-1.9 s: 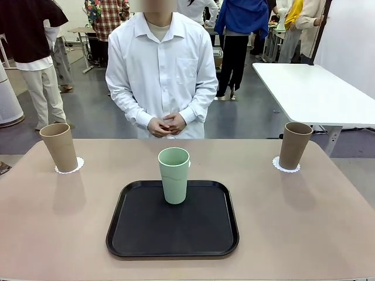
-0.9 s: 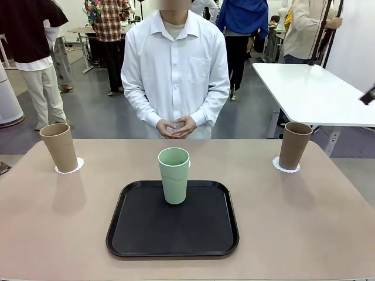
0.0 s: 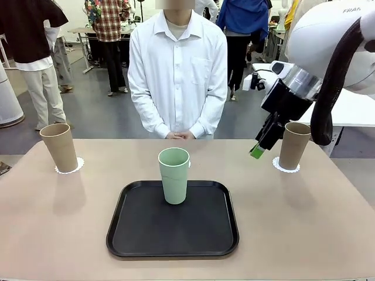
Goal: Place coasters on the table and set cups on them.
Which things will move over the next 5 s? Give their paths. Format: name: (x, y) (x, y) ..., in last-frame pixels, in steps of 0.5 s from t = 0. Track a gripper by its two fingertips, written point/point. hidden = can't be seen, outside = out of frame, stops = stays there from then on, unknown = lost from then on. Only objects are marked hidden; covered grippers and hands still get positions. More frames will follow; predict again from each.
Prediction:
robot's right gripper: (259, 142)/(254, 156) (258, 143)/(253, 157) (258, 143)/(253, 156) (227, 133)/(227, 151) (221, 133)/(222, 152) (214, 155)/(215, 171) (212, 158)/(213, 174) (212, 159)/(213, 176) (207, 166)/(208, 182) (199, 169)/(199, 185) (191, 172)/(191, 188)

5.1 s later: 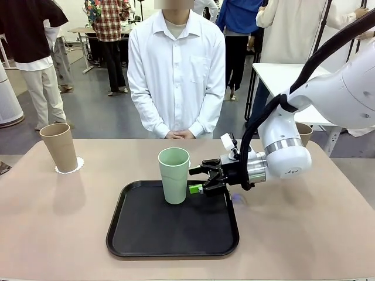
light green cup: (174, 175) (174, 175) (174, 175) (174, 175) (173, 175) (173, 163) (167, 134) (166, 120) (178, 117) (177, 109) (178, 112)
robot's right gripper: (190, 173)/(190, 189) (184, 176)/(184, 193) (179, 176)/(180, 192) (169, 178)/(170, 195) (164, 185)/(164, 188) (167, 171)/(167, 185) (162, 131)/(159, 143) (161, 128)/(158, 140) (173, 124)/(170, 135) (171, 114)/(170, 122) (170, 118)/(170, 125)

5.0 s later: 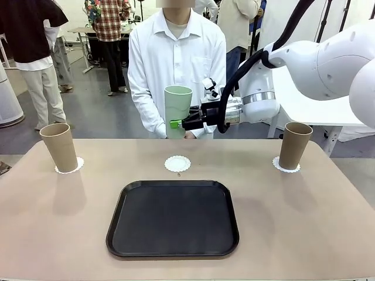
light green cup: (178, 112) (180, 125) (179, 129) (178, 133) (178, 138) (177, 140) (177, 143) stops
robot's right gripper: (170, 118)/(170, 125) (173, 130)/(173, 138) (174, 136)/(174, 145) (174, 136)/(174, 145) (171, 142)/(172, 152) (170, 144)/(172, 154) (170, 147)/(172, 158) (170, 148)/(172, 159) (170, 147)/(172, 160) (170, 147)/(173, 159) (173, 147)/(176, 159)

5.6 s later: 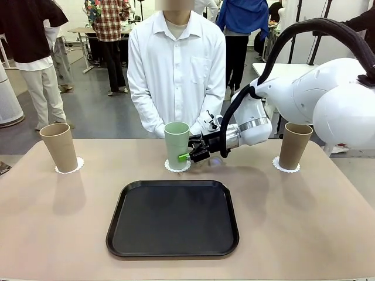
robot's right gripper: (176, 148)/(179, 159) (181, 149)/(184, 159) (197, 148)/(199, 156) (214, 143)/(205, 151) (211, 130)/(192, 136) (209, 128)/(190, 133) (209, 128)/(190, 133) (209, 128)/(190, 133) (269, 133)/(247, 134) (331, 153)/(306, 147) (337, 154)/(329, 136)

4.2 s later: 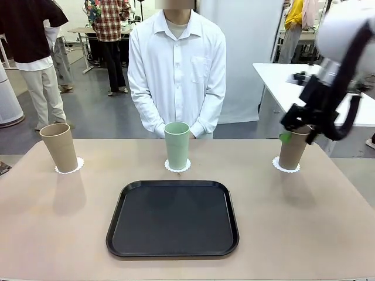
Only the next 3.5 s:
robot's right gripper: (305, 142)/(281, 140) (334, 155)/(312, 146) (346, 151)/(351, 131) (358, 163)/outside (356, 173)/(369, 148) (355, 172)/(365, 147) stops

